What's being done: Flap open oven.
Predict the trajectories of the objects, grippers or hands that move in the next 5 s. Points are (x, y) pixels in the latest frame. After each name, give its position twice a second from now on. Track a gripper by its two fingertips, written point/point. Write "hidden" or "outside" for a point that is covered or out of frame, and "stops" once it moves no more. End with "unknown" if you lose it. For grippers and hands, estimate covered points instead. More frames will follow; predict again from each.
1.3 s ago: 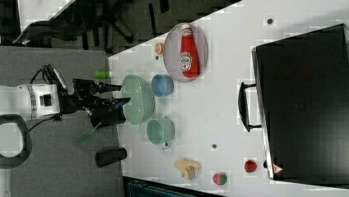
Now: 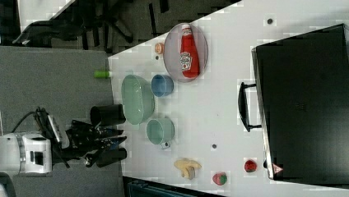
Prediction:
oven door with black handle: (258, 108) (258, 108) (258, 108) (258, 108) (258, 108) (258, 108) (256, 107) (251, 106) (248, 105) stops
black robot gripper: (124, 132)/(127, 138) (154, 135)/(158, 140) (187, 128)/(191, 132) (220, 114)/(225, 116) (234, 113)/(239, 114) (247, 112)/(252, 113) (251, 111)/(256, 112) (242, 110)/(246, 110) (234, 109)/(237, 109) (235, 111)/(235, 110) (235, 107)/(233, 108)

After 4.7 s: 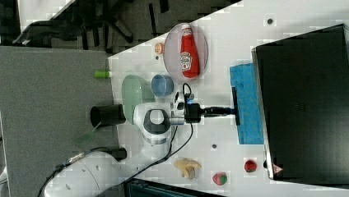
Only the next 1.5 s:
black robot gripper: (236, 112)/(234, 111) (225, 106)/(223, 107) (177, 106)/(173, 111) (129, 107)/(123, 115)

